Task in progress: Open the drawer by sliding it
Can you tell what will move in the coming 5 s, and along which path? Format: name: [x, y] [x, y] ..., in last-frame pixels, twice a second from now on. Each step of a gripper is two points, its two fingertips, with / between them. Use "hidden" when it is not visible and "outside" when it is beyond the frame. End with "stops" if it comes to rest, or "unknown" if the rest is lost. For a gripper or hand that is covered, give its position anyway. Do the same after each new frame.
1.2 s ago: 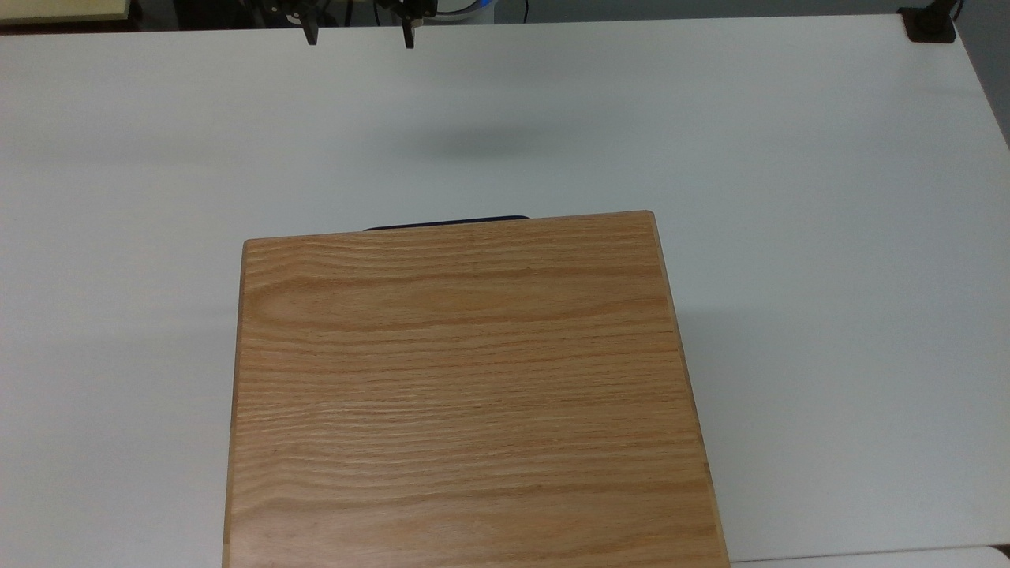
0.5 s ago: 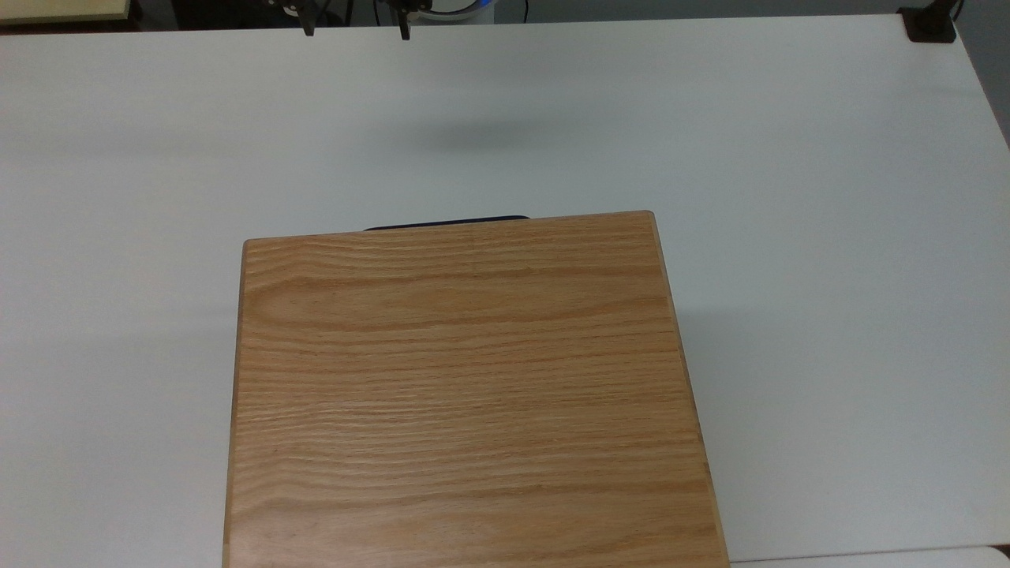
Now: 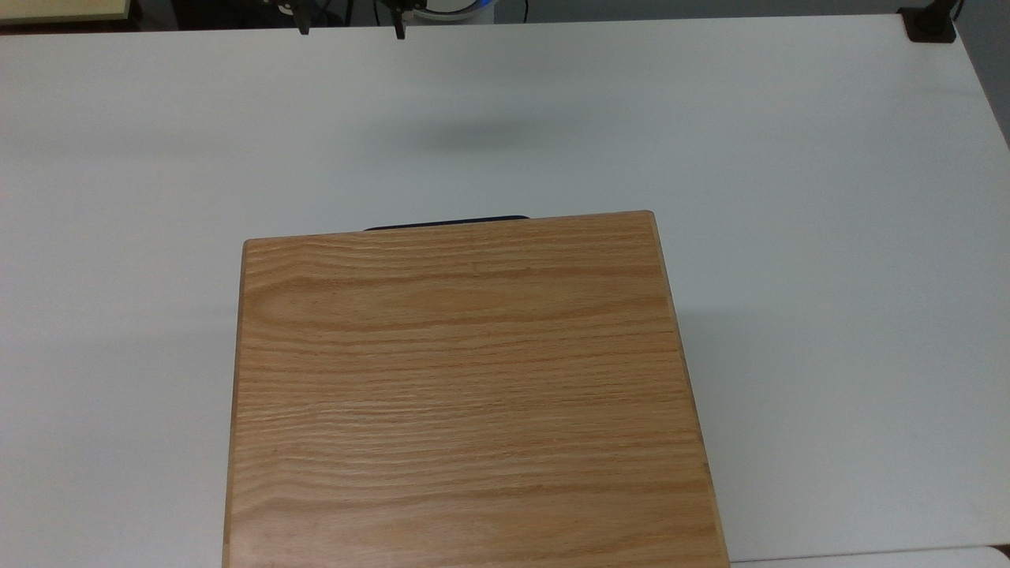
wooden drawer with black handle: [461, 374] [461, 374] [461, 374] [461, 374] [461, 374] [461, 374] [461, 374] [460, 365] [455, 309] [449, 220] [444, 158]
gripper: [312, 24]/[398, 28] [309, 23]/[395, 27] [319, 63]/[406, 66] [345, 107]/[416, 131] [390, 138]/[414, 183] [429, 198]/[442, 228] [455, 220]/[462, 234] [458, 222]/[461, 231] [455, 171]/[459, 179] [447, 76]/[451, 83] [438, 29]/[443, 35]

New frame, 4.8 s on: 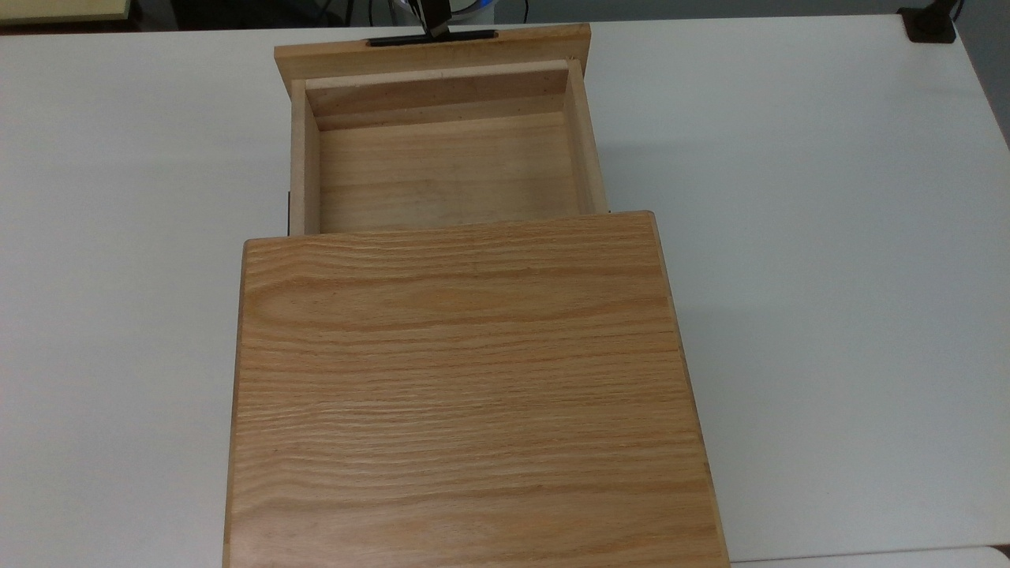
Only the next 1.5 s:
wooden drawer with black handle: [445, 166] [443, 143] stops
gripper: [441, 38]/[446, 44] [437, 3]/[449, 14] outside outside

